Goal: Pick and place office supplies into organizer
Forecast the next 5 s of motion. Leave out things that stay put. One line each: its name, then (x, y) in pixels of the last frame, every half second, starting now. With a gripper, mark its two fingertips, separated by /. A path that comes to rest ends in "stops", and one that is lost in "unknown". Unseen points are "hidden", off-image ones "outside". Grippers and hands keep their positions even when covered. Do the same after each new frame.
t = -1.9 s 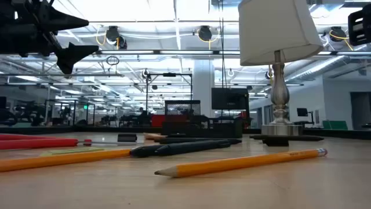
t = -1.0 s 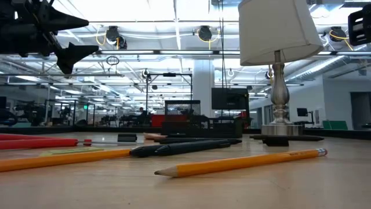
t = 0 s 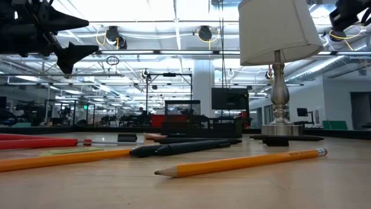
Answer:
robot's left gripper: (100, 48)/(90, 25) (100, 44)/(93, 23) (99, 35)/(88, 11) (101, 45)/(94, 20) (105, 57)/(97, 32) (106, 48)/(100, 25) (106, 54)/(101, 33) (106, 56)/(101, 35) stops
robot's right gripper: outside (325, 18)/(303, 53) (292, 54)/(289, 80) (249, 39)/(253, 65) (241, 109)/(256, 119) (239, 98)/(249, 111) (263, 81)/(266, 86) (261, 84)/(264, 85) (264, 104)/(266, 101) (259, 125)/(262, 121) (258, 133)/(261, 127)

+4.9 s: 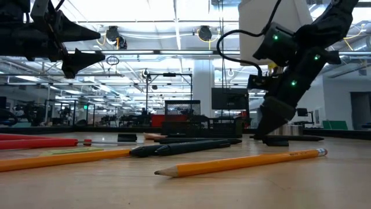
black pen: (286, 138) (286, 138) (286, 138) (289, 138) (284, 137) (271, 128) (245, 110) (228, 90) (210, 71) (193, 73) (187, 75)
robot's right gripper: (258, 132)/(261, 127) (258, 133)/(261, 130) (257, 133)/(259, 132) (257, 133)/(258, 132) (257, 132)/(258, 132) (243, 124)/(244, 124) (210, 83)/(211, 85) (206, 56)/(207, 57) (204, 52)/(205, 53) (184, 44)/(186, 45) (184, 55)/(186, 56)

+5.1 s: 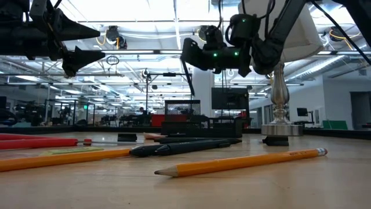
black pen: (188, 77) (186, 86) (183, 98) (181, 110) (180, 114) stops
robot's right gripper: (184, 59)/(186, 59) (182, 67)/(184, 68) (181, 72)/(184, 73) (173, 77)/(178, 79) (160, 74)/(164, 76) (156, 56)/(158, 61) (166, 62)/(168, 69) (169, 98)/(170, 100) (168, 118)/(169, 119) (175, 134)/(176, 133) (178, 138)/(179, 137)

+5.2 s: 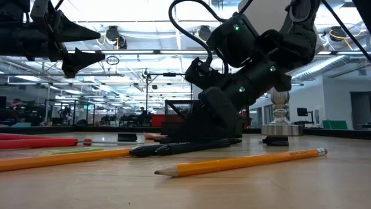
black pen: (198, 140) (198, 140) (198, 140) (200, 140) (201, 140) (198, 137) (187, 120) (179, 96) (176, 78) (175, 75) (181, 84)
robot's right gripper: (177, 143)/(179, 142) (175, 157)/(177, 155) (184, 160)/(185, 158) (180, 155)/(181, 155) (171, 144)/(172, 144) (165, 134)/(165, 134) (155, 114)/(156, 114) (152, 74)/(153, 74) (166, 59)/(167, 60) (165, 60)/(167, 60) (170, 69)/(172, 70)

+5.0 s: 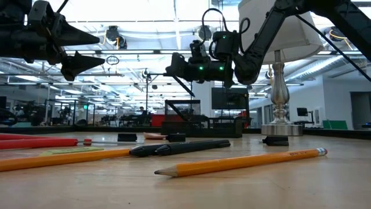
black pen: (181, 84) (180, 85) (181, 89) (182, 111) stops
robot's left gripper: (106, 61)/(101, 41) (106, 61)/(101, 42) (106, 62)/(101, 42) (106, 62)/(101, 43) (104, 71)/(100, 51) (104, 70)/(99, 49) (104, 67)/(100, 45) (104, 69)/(100, 47) stops
robot's right gripper: (170, 69)/(172, 69) (170, 71)/(171, 71) (169, 72)/(171, 72) (163, 73)/(168, 76) (155, 40)/(157, 46) outside outside outside (259, 7)/(259, 8) (249, 19)/(250, 19) (250, 0)/(250, 1)

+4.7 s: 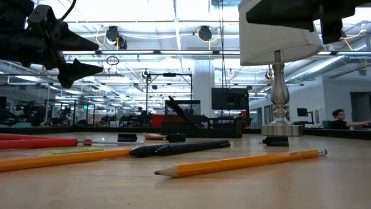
robot's right gripper: (250, 16)/(250, 16) outside outside/(248, 9) (272, 74)/(280, 89) (257, 86)/(265, 99) (240, 57)/(244, 75) (367, 103)/outside (292, 39)/(300, 56) (294, 69)/(305, 71) (250, 72)/(261, 74) (247, 109)/(257, 110)

